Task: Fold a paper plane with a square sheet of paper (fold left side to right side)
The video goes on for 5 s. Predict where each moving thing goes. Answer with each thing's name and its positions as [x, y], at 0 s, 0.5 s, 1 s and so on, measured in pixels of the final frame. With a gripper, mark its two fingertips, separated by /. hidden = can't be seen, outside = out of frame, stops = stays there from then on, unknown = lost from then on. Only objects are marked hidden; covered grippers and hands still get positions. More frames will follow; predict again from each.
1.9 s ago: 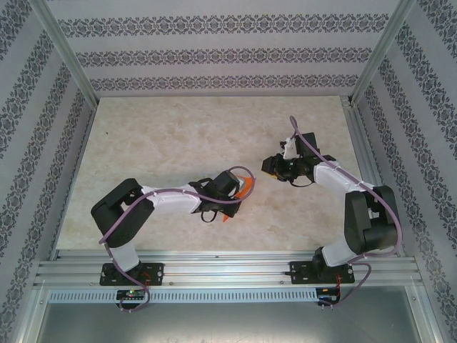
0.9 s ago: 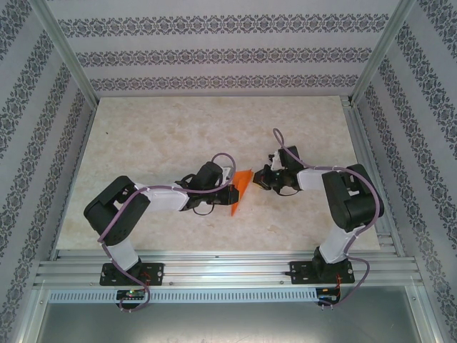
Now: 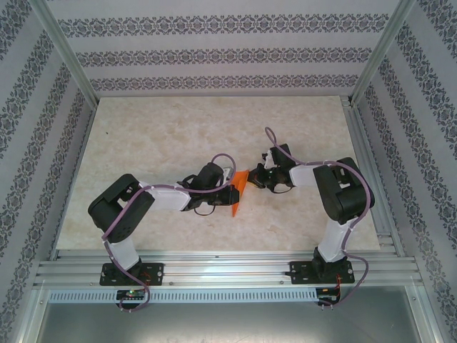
robot's left gripper: [239, 198]/[239, 198] [237, 196]/[243, 196] [235, 189]/[245, 190] [235, 192]/[251, 199] [233, 192]/[248, 200] [236, 195]/[244, 200] [236, 198]/[240, 200] [233, 196]/[233, 196] [236, 191]/[236, 191] [236, 190]/[236, 190] [232, 189]/[237, 189]

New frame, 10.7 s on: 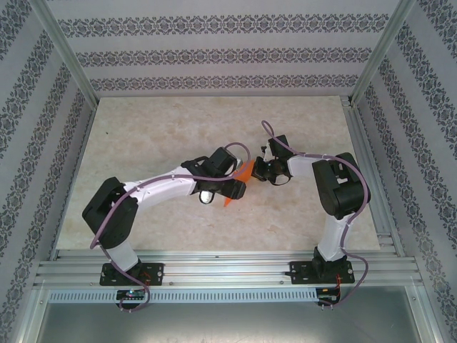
robot's left gripper: [226, 185]/[240, 190] [228, 191]/[239, 196] [230, 190]/[239, 194] [233, 191]/[236, 192] [233, 190]/[234, 190] [232, 189]/[232, 189] [231, 188]/[231, 188] [233, 187]/[233, 187] [232, 184]/[232, 184] [233, 187]/[233, 187] [237, 188]/[237, 188]
robot's right gripper: [248, 175]/[249, 175] [248, 175]/[249, 175] [248, 175]/[248, 175] [248, 175]/[248, 175] [248, 175]/[249, 175] [247, 175]/[248, 175] [247, 175]/[248, 175] [247, 175]/[248, 175] [247, 175]/[248, 175] [257, 166]/[262, 169] [256, 172]/[262, 175]

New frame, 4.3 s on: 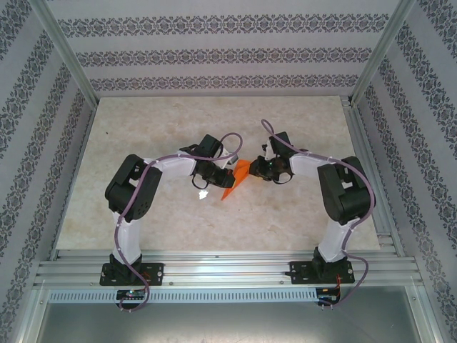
robot's right gripper: [249, 173]/[253, 175] [256, 172]/[263, 175] [256, 170]/[260, 173] [253, 172]/[256, 174] [250, 173]/[253, 176] [252, 171]/[252, 171] [253, 170]/[254, 170] [254, 169]/[254, 169] [253, 169]/[253, 169] [251, 162]/[252, 162] [251, 161]/[258, 164]

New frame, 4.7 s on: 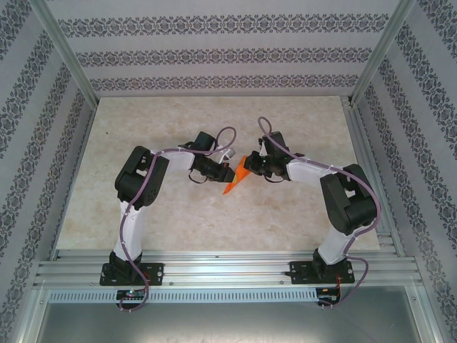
orange folded paper: [239, 171] [243, 169] [244, 169] [240, 170] [235, 175] [231, 181] [232, 183] [234, 184] stops
robot's left gripper: [236, 181]/[236, 181] [237, 178]/[237, 178] [238, 177]/[238, 177] [234, 183]/[234, 183] [225, 172]/[225, 172] [226, 190]/[226, 190] [230, 192]/[230, 192] [235, 193]/[235, 193] [232, 187]/[243, 187] [236, 181]/[247, 181] [238, 180]/[240, 180]
robot's right gripper: [245, 166]/[246, 166] [261, 148]/[271, 148] [252, 153]/[259, 153] [257, 162]/[266, 166] [262, 168]/[269, 174] [257, 175]/[263, 181] [240, 184]/[245, 190] [236, 187]/[237, 188] stops

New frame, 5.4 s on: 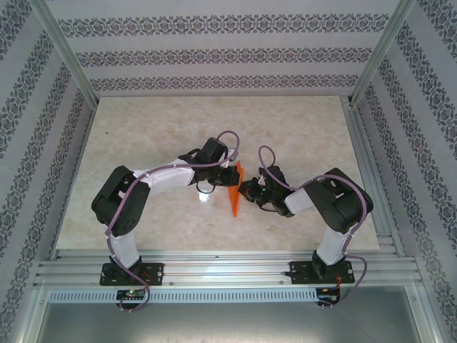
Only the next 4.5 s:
orange folded paper: [235, 186] [239, 186] [241, 185] [242, 181] [243, 177] [242, 177] [239, 177] [235, 181] [235, 187] [235, 188]
robot's left gripper: [238, 181]/[238, 181] [239, 182]/[239, 182] [240, 180]/[240, 180] [238, 174]/[238, 174] [239, 171]/[239, 171] [239, 171]/[239, 171] [238, 173]/[238, 173] [235, 177]/[235, 177] [240, 184]/[240, 184] [241, 183]/[241, 183]
robot's right gripper: [237, 190]/[237, 190] [236, 188]/[238, 190] [250, 186]/[258, 190] [236, 200]/[247, 200] [239, 200]/[247, 199] [242, 199]/[247, 198] [242, 199]/[243, 199] [240, 203]/[240, 203] [244, 204]/[250, 203] [245, 209]/[250, 208]

